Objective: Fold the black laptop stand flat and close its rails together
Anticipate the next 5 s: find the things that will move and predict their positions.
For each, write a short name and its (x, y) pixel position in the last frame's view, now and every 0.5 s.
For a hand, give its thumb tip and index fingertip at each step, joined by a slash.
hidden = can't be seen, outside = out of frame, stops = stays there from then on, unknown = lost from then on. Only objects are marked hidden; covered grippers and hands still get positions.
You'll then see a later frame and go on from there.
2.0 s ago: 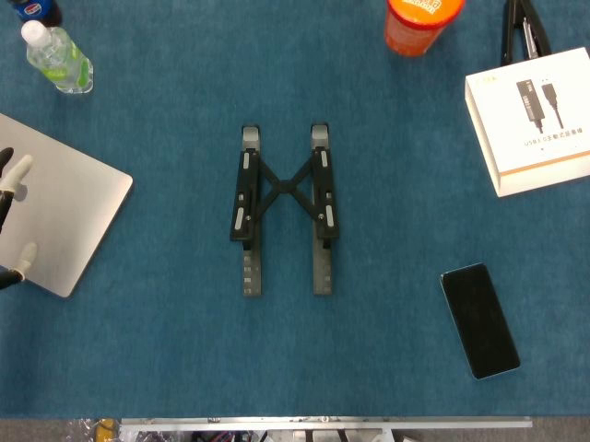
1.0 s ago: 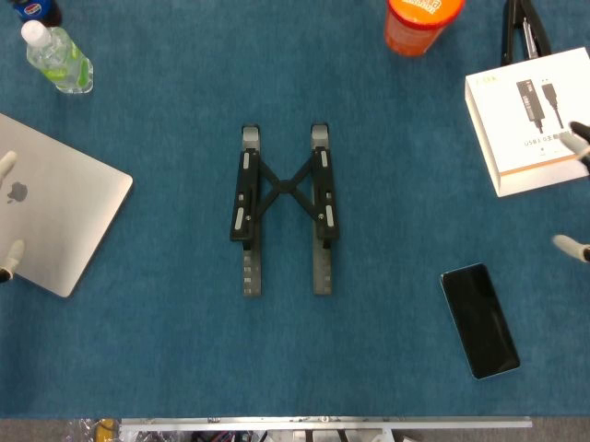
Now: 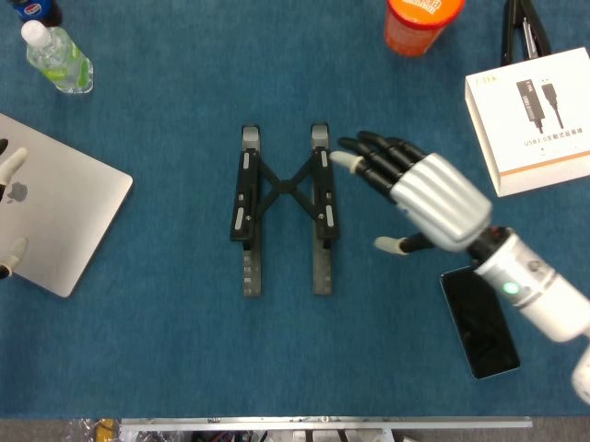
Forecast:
black folding laptop stand: (285, 206) (285, 206) (280, 199) (279, 193) (282, 188) (284, 180) (283, 173) stops
left robot hand: (23, 239)/(25, 150) (27, 240)/(32, 153) (25, 239)/(29, 151) (21, 237)/(24, 149) (28, 238)/(34, 150) (45, 245)/(59, 158) (70, 252)/(91, 170) (133, 270)/(174, 193) (192, 263)/(239, 189) (224, 251)/(276, 181) (233, 250)/(286, 183)
right robot hand: (376, 242)/(332, 156) (324, 245)/(269, 169) (305, 223)/(253, 146) (304, 189)/(257, 108) (313, 146)/(275, 62) (319, 111)/(289, 25) (309, 99)/(278, 2) (308, 95)/(278, 0) (307, 93)/(274, 0) (303, 97)/(268, 0) (304, 95)/(268, 0)

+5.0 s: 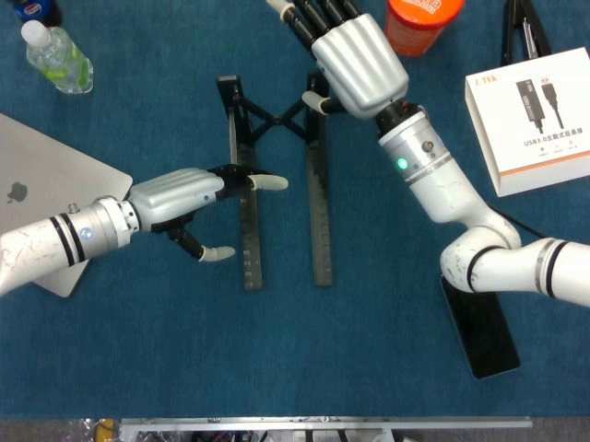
left robot hand: (233, 250)/(286, 183) (235, 243)/(284, 178) (240, 231)/(285, 166) (244, 218)/(285, 153) (249, 210)/(287, 145) (248, 205)/(287, 141) (233, 204)/(271, 139) (217, 200)/(252, 134) (211, 199)/(244, 131) (205, 192)/(238, 123) (199, 186)/(232, 117)
right robot hand: (304, 95)/(268, 0) (310, 100)/(271, 1) (314, 104)/(277, 2) (327, 112)/(292, 6) (353, 122)/(321, 12) (376, 128)/(347, 18) (368, 147)/(338, 36) (360, 178)/(328, 65) (359, 203)/(329, 88) (363, 227)/(330, 121) (357, 239)/(322, 143)

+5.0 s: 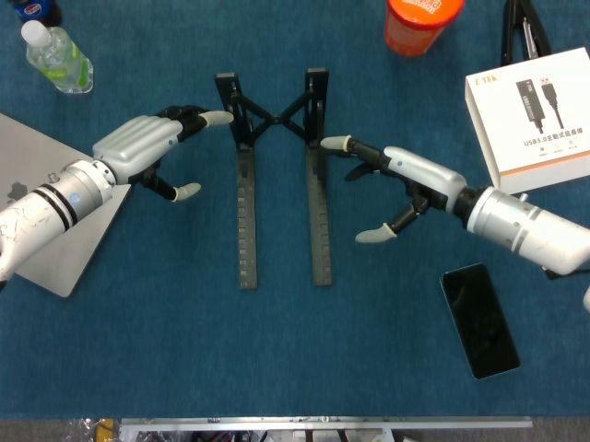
black folding laptop stand: (278, 168) (278, 168) (278, 168) (278, 167) (278, 167) (278, 168) (278, 168) (278, 168) (279, 170) (280, 185) (281, 202)
left robot hand: (199, 186)/(232, 117) (195, 183)/(228, 112) (195, 183)/(227, 112) (195, 184)/(228, 113) (192, 184)/(225, 113) (184, 182)/(215, 110) (166, 174)/(193, 99) (148, 163)/(171, 84) (135, 158)/(156, 78) (126, 159)/(145, 77) (124, 162)/(145, 80)
right robot hand: (357, 239)/(322, 143) (344, 233)/(311, 142) (340, 215)/(312, 127) (342, 207)/(316, 121) (347, 200)/(322, 115) (366, 208)/(336, 115) (400, 192)/(373, 92) (401, 162)/(382, 56) (361, 165)/(339, 61) (356, 203)/(322, 102) (383, 240)/(341, 144)

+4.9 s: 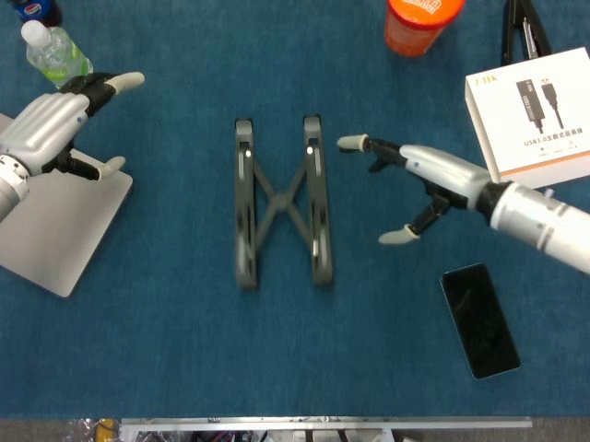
left robot hand: (124, 160)/(143, 77) (127, 169)/(154, 90) (156, 185)/(195, 117) (184, 194)/(224, 130) (210, 197)/(249, 135) (221, 192)/(260, 133) (217, 186)/(255, 127) (221, 191)/(257, 131) (218, 192)/(254, 132) (215, 193)/(250, 133) (223, 199)/(255, 137)
right robot hand: (380, 239)/(339, 143) (396, 242)/(348, 149) (403, 232)/(348, 152) (400, 229)/(338, 162) (383, 234)/(319, 176) (368, 236)/(303, 185) (356, 234)/(293, 187) (344, 234)/(283, 189) (337, 233)/(276, 189) (330, 232)/(262, 189) (329, 232)/(261, 188)

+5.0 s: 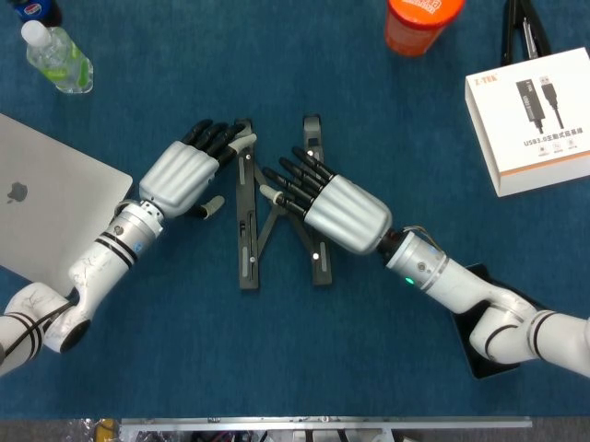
black folding laptop stand: (282, 203) (280, 203) (275, 203) (272, 204) (267, 205) stops
left robot hand: (223, 199)/(255, 137) (228, 203)/(260, 142) (231, 207)/(265, 146) (235, 212)/(268, 150) (222, 207)/(254, 143) (172, 179)/(194, 106) (122, 161)/(134, 81) (88, 159)/(90, 74) (78, 159)/(77, 74) stops
right robot hand: (329, 232)/(261, 188) (326, 231)/(258, 187) (319, 230)/(251, 185) (311, 230)/(242, 185) (306, 230)/(236, 187) (310, 231)/(235, 187) (310, 234)/(228, 198) (307, 238)/(221, 216) (305, 238)/(221, 220) (301, 238)/(215, 218) (297, 241)/(210, 218)

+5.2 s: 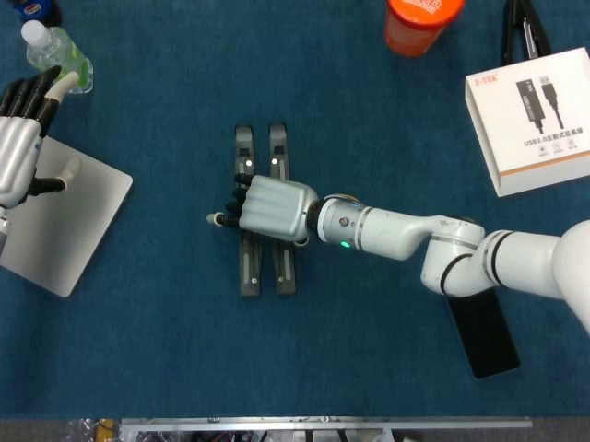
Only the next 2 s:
left robot hand: (78, 160)/(77, 75) (79, 160)/(78, 75) (82, 160)/(82, 75) (72, 163)/(72, 78) (49, 171)/(48, 87)
right robot hand: (295, 242)/(208, 218) (292, 244)/(207, 218) (308, 240)/(225, 202) (387, 200)/(323, 128) (494, 179)/(460, 84)

